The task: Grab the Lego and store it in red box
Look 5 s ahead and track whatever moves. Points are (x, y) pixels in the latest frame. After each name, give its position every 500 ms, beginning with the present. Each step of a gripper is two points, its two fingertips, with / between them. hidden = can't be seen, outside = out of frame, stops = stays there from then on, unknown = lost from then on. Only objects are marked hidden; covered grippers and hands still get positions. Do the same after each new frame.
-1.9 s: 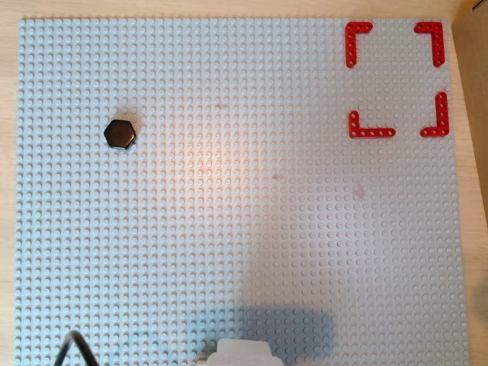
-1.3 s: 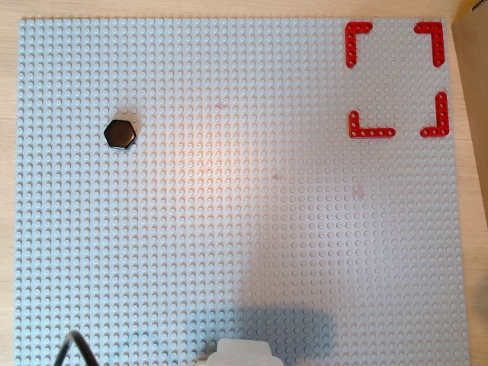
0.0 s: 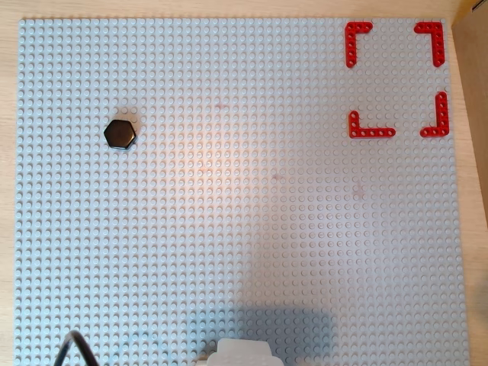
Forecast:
white robot gripper: outside outside outside outside outside (121, 153)/(146, 145) (114, 135)/(153, 123) (101, 119)/(145, 103) (78, 130)/(125, 108) (65, 138)/(114, 114) (76, 147)/(124, 124)

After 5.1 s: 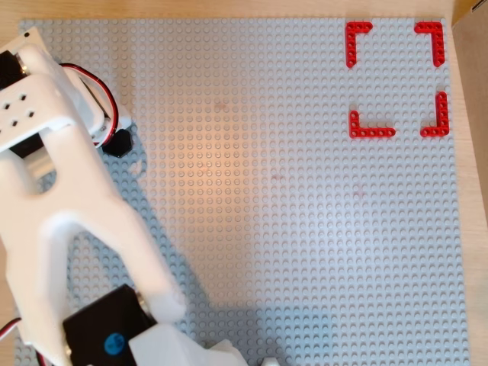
black hexagonal Lego piece: (117, 143) hidden hidden hidden hidden hidden hidden hidden hidden (409, 95) hidden
white robot gripper: (79, 149)/(127, 126) (111, 135)/(158, 118) (113, 154)/(159, 139) (117, 162)/(155, 150) (115, 161)/(145, 152) (104, 154)/(134, 144) (253, 112)/(287, 111) (363, 85)/(399, 91) (376, 82)/(411, 91) (389, 80)/(424, 91) (340, 63)/(385, 71)

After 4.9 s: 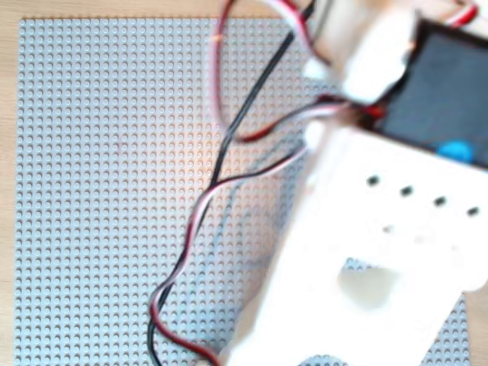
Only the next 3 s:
white robot gripper: (358, 58)/(401, 67) (268, 82)/(319, 85) (196, 284)/(243, 283) outside outside outside outside

